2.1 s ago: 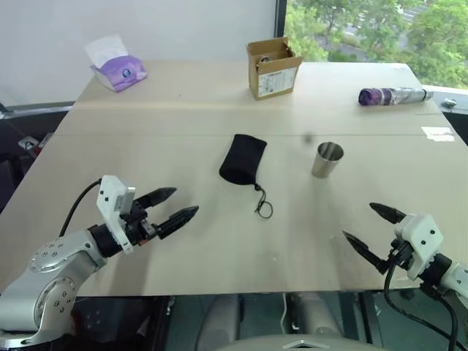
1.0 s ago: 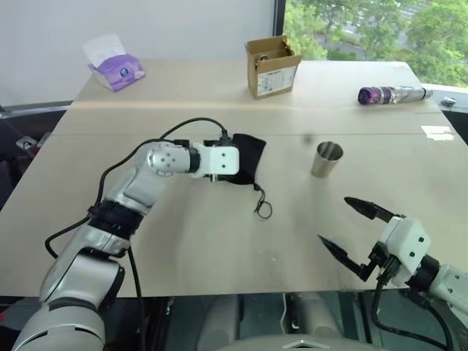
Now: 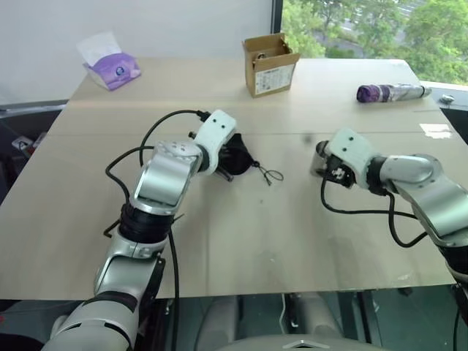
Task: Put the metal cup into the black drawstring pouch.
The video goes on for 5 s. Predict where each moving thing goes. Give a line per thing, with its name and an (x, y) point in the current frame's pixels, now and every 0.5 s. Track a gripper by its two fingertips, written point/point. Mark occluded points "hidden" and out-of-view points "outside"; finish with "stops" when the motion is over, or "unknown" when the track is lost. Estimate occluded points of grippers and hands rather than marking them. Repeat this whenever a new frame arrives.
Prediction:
black drawstring pouch: (233, 154) (230, 155) (243, 154) (249, 154) (249, 153) (248, 149) (247, 147) (245, 145) (244, 145) (245, 143) (246, 141)
metal cup: (324, 158) (317, 159) (288, 161) (278, 162) (272, 164) (270, 163) (266, 158) (269, 156) (266, 155) stops
left gripper: (234, 149)/(236, 153) (235, 149)/(237, 153) (260, 148)/(262, 151) (269, 149)/(271, 153) (267, 156)/(268, 160) (267, 155)/(269, 159) (269, 149)/(272, 153) (267, 148)/(269, 151) (263, 144)/(266, 148) stops
right gripper: (322, 145)/(313, 168) (320, 152)/(310, 165) (298, 153)/(284, 160) (288, 156)/(274, 160) (282, 160)/(267, 165) (283, 159)/(267, 164) (276, 157)/(261, 165) (280, 154)/(265, 160) (275, 154)/(259, 164) (271, 152)/(256, 164) (269, 151)/(255, 162)

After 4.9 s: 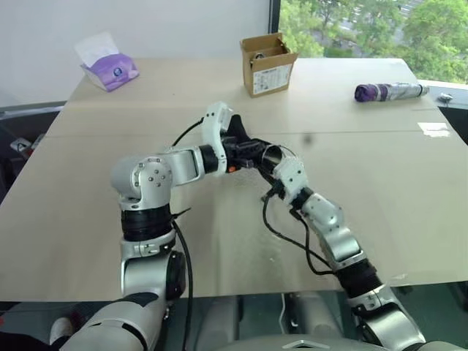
black drawstring pouch: (246, 141) (246, 140) (246, 132) (244, 138) (242, 146) (241, 152) (240, 158) (240, 162) (235, 162) (231, 161) (231, 161)
metal cup: (265, 152) (262, 150) (257, 146) hidden hidden hidden hidden hidden hidden (232, 165) (232, 164)
left gripper: (264, 143)/(266, 146) (264, 140)/(266, 144) (263, 145)/(265, 148) (265, 142)/(267, 145) (264, 139)/(266, 142) (255, 142)/(257, 145) (245, 144)/(247, 148) (241, 146)/(243, 150) (234, 146)/(236, 150) (227, 146)/(229, 150) (227, 147)/(229, 150)
right gripper: (269, 151)/(255, 162) (268, 150)/(252, 162) (262, 146)/(246, 156) (254, 143)/(241, 153) (249, 141)/(237, 150) (258, 145)/(245, 161) (268, 148)/(253, 172) (273, 151)/(258, 180) (269, 156)/(260, 173) (265, 161)/(262, 166) (275, 162)/(269, 167)

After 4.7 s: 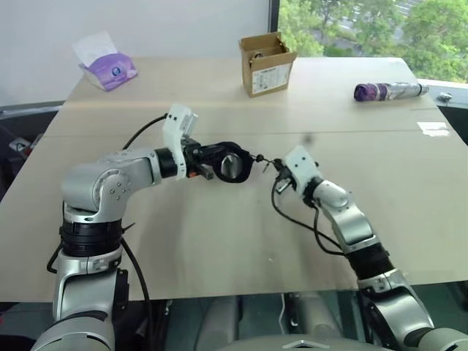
black drawstring pouch: (230, 161) (232, 160) (235, 160) (244, 161) (263, 165) (281, 169) (290, 170) (291, 170) (287, 169) (277, 169) (267, 169)
left gripper: (224, 147)/(227, 151) (228, 146)/(230, 150) (232, 146)/(234, 149) (238, 145)/(241, 149) (249, 142)/(256, 147) (260, 139)/(271, 146) (286, 121)/(299, 133) (305, 118)/(312, 126) (301, 137)/(304, 141) (296, 154)/(300, 159) (295, 165)/(300, 172)
right gripper: (276, 160)/(273, 162) (274, 163)/(266, 170) (273, 167)/(259, 177) (278, 159)/(264, 169) (295, 140)/(286, 148) (312, 122)/(309, 126) (313, 98)/(311, 101) (312, 87)/(309, 91) (345, 83)/(343, 86) (366, 102)/(364, 105) (365, 136)/(363, 139)

